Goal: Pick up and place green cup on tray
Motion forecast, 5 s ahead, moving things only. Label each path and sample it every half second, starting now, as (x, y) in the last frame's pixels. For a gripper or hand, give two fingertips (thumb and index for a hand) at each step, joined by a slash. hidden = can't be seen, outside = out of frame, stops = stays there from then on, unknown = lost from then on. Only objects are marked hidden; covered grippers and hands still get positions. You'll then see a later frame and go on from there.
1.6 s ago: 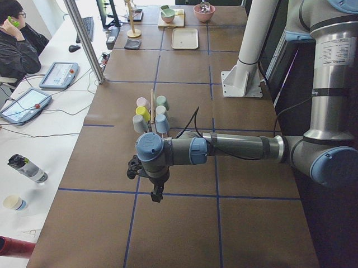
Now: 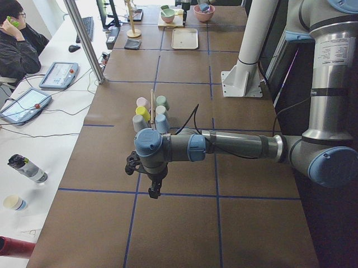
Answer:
cream tray: (185, 39) (185, 39) (185, 39) (185, 39) (185, 39) (184, 40) (182, 42) (173, 50) (168, 59) (173, 70) (178, 81)
robot's right gripper: (184, 25)/(184, 22) (187, 30)/(187, 27) (188, 31)/(188, 29) (188, 31)/(188, 30) (189, 31)/(189, 30) (188, 30)/(188, 30) (186, 31)/(186, 30) (176, 37)/(176, 37) (172, 53)/(173, 53) (179, 66)/(179, 66) (181, 68)/(181, 68)

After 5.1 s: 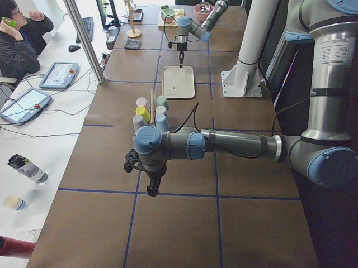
green-handled reacher tool: (9, 22) (13, 22) (18, 22) (20, 22) (21, 22) (22, 22) (24, 23) (27, 24) (30, 25) (33, 26) (33, 26)
hand on the left: (0, 26)/(3, 20) (4, 25)/(8, 19) (8, 25)/(13, 19) (10, 25)/(15, 18) (11, 25)/(16, 18) (11, 25)/(17, 18) (14, 25)/(20, 19) (19, 25)/(26, 19) (24, 26)/(32, 20) (28, 26)/(37, 21) (28, 26)/(37, 21)
hand on the right: (31, 16)/(30, 12) (38, 13)/(39, 8) (45, 10)/(48, 5) (48, 8)/(51, 3) (46, 8)/(49, 2) (44, 7)/(46, 2) (42, 8)/(44, 2) (40, 12)/(42, 6) (38, 16)/(40, 10) (36, 19)/(38, 12) (37, 19)/(38, 13)
robot's left gripper: (157, 192)/(163, 172) (157, 192)/(163, 173) (157, 192)/(163, 173) (156, 194)/(163, 175) (156, 198)/(163, 179) (150, 197)/(159, 178) (146, 192)/(154, 173) (140, 181)/(149, 163) (122, 136)/(137, 125) (126, 98)/(142, 94) (144, 81)/(159, 82)
robot's right gripper: (181, 68)/(181, 68) (181, 68)/(181, 68) (181, 67)/(181, 65) (173, 53)/(174, 48) (163, 29)/(162, 24) (172, 10)/(169, 6) (185, 3)/outside (187, 2)/outside stops

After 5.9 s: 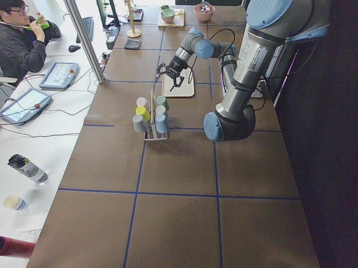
robot's left gripper: (157, 83)/(170, 92) (162, 84)/(174, 94) (163, 89)/(174, 97) (163, 93)/(174, 102) (161, 97)/(171, 105) (159, 100)/(169, 109) (157, 102)/(167, 111) (156, 103)/(165, 111) (156, 104)/(163, 110) (155, 102)/(161, 108) (154, 98)/(161, 104)

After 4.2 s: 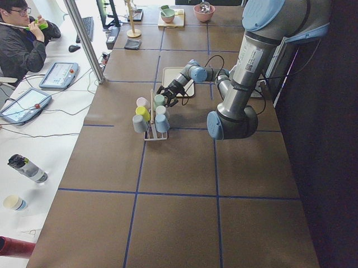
green cup: (160, 102) (158, 99) (159, 95) (161, 89) (164, 81) (168, 73) (169, 66) (169, 62) (169, 71) (172, 76) (176, 77)
robot's left gripper: (156, 103)/(162, 109) (154, 100)/(161, 106) (155, 96)/(162, 102) (156, 91)/(163, 98) (158, 81)/(166, 88) (161, 72)/(169, 77) (165, 61)/(172, 62) (161, 58)/(168, 55) (160, 68)/(167, 63) (166, 76)/(173, 72) (170, 74)/(176, 70)

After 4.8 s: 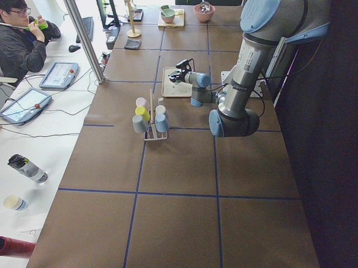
green-handled reacher tool: (34, 27) (34, 27) (34, 27) (41, 26) (49, 26) (56, 26) (60, 32) (61, 35) stops
hand on the left: (29, 26)/(37, 21) (29, 26)/(37, 21) (29, 26)/(37, 21) (38, 28)/(45, 26) (47, 30)/(53, 31) (55, 32)/(60, 37) (57, 38)/(63, 41) (52, 36)/(59, 38) (42, 29)/(49, 28) (32, 21)/(39, 19) (26, 16)/(33, 13)
hand on the right: (37, 20)/(39, 16) (37, 20)/(39, 16) (37, 20)/(38, 16) (29, 23)/(32, 21) (21, 25)/(25, 27) (18, 25)/(22, 29) (30, 19)/(32, 17) (35, 16)/(36, 10) (33, 15)/(32, 9) (30, 13)/(29, 7) (29, 13)/(26, 7)
robot's left gripper: (169, 76)/(176, 72) (170, 73)/(177, 68) (170, 73)/(177, 68) (169, 73)/(177, 69) (169, 73)/(177, 70) (169, 74)/(177, 70) (169, 74)/(177, 70) (169, 76)/(177, 72) (169, 76)/(177, 72) (166, 74)/(176, 69) (166, 67)/(177, 63)

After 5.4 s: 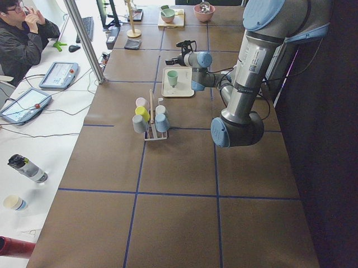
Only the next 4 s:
robot's left gripper: (166, 62)/(178, 59) (161, 61)/(174, 60) (148, 82)/(162, 80) (123, 120)/(138, 111) (132, 178)/(141, 159) (150, 208)/(158, 187) (156, 210)/(162, 189) stops

